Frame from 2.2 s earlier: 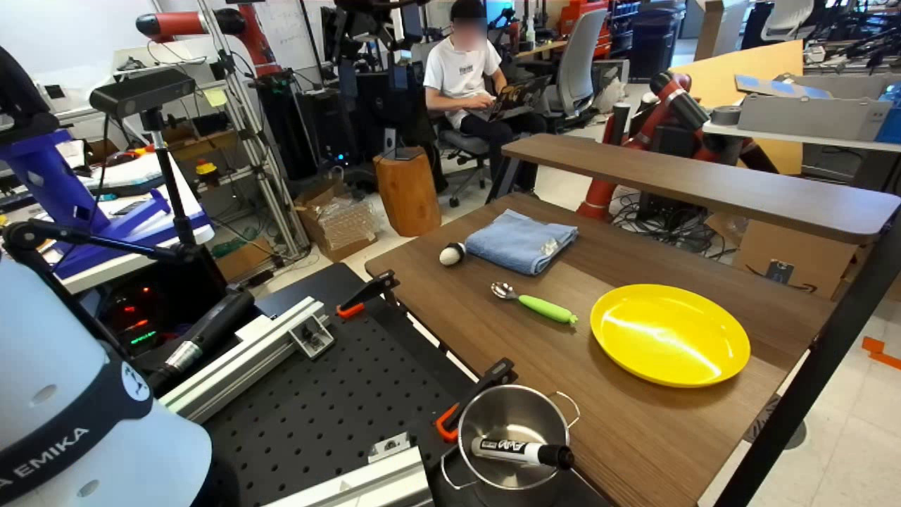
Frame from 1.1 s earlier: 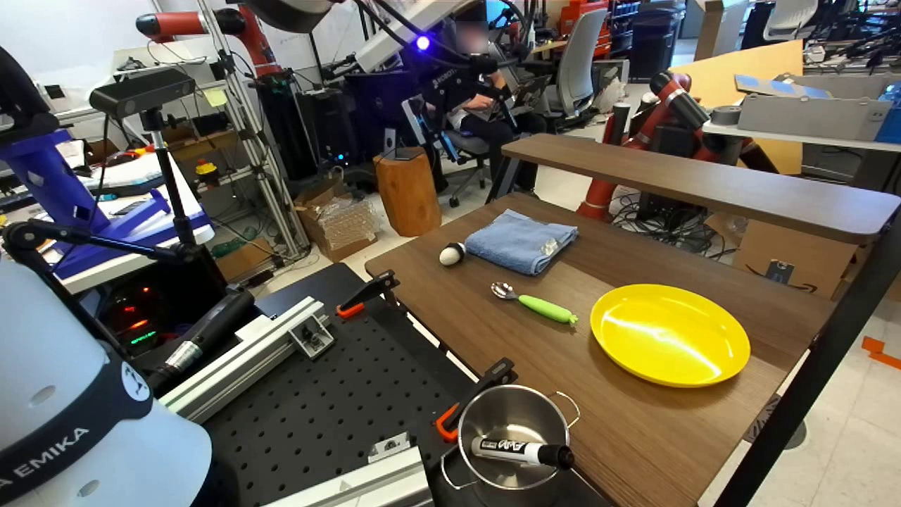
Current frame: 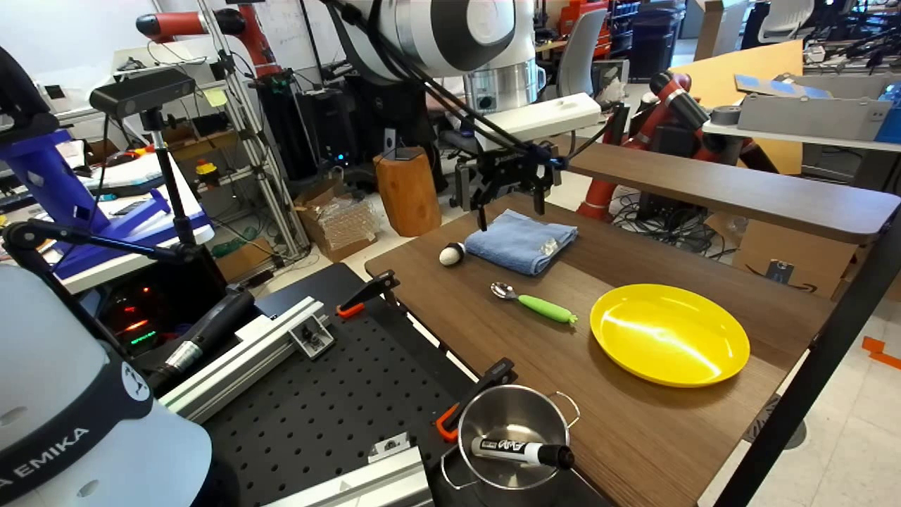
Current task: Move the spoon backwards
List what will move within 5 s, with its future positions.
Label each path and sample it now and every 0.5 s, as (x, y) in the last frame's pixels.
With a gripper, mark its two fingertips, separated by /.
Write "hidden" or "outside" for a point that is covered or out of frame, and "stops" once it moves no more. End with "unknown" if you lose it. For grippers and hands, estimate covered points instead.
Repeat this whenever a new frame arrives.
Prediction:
spoon with green handle: (536, 303) (536, 303) (536, 303) (536, 303) (536, 303) (536, 303) (537, 302) (541, 299) (539, 299) (547, 283) (563, 256)
gripper: (538, 213)/(486, 228) (534, 214)/(483, 229) (531, 221)/(481, 237) (531, 240)/(485, 259) (541, 265)/(496, 284) (563, 282)/(520, 303) (566, 301)/(532, 321) (563, 307)/(551, 315) (561, 307)/(552, 314) (553, 303)/(545, 311) (581, 268)/(574, 277)

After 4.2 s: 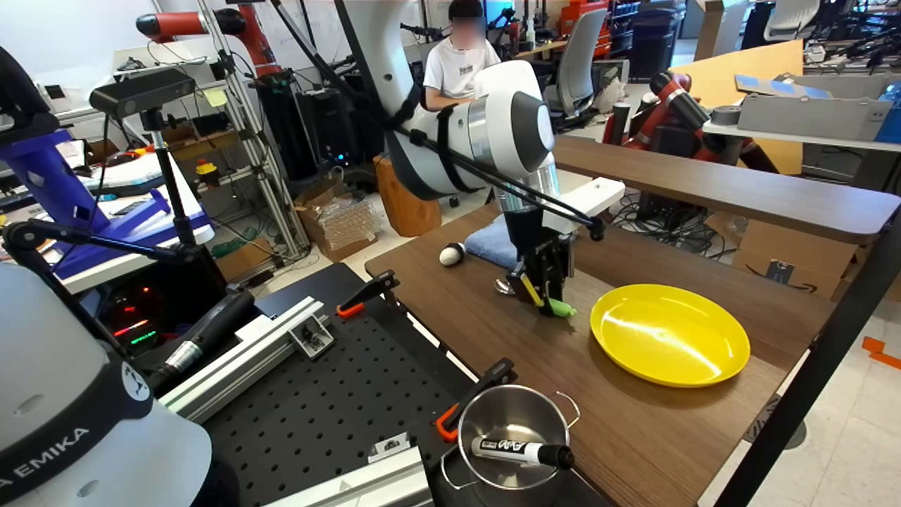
spoon with green handle: (538, 299) (554, 272) (571, 243) (597, 210) (617, 202) (613, 217) (608, 232) (603, 248) (607, 254) stops
gripper: (557, 306)/(549, 314) (562, 291)/(554, 300) (592, 249)/(585, 258) (624, 206)/(617, 215) (638, 208)/(632, 216) (633, 224)/(628, 231) (624, 239)/(620, 246) (620, 255)/(616, 262) (624, 261)/(620, 266) stops

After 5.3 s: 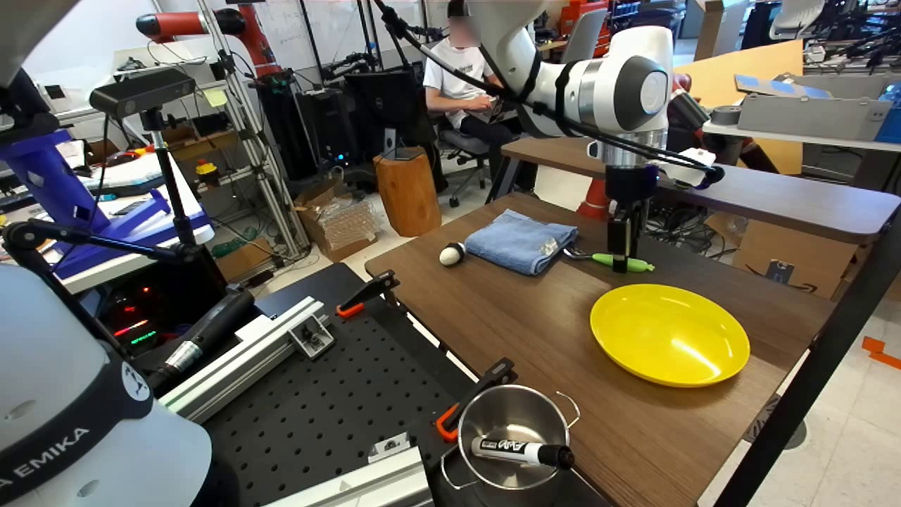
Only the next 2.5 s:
gripper: (630, 259)/(622, 272) (631, 251)/(619, 269) (619, 249)/(607, 267) (601, 251)/(589, 269) (585, 242)/(570, 261) (573, 231)/(557, 251)

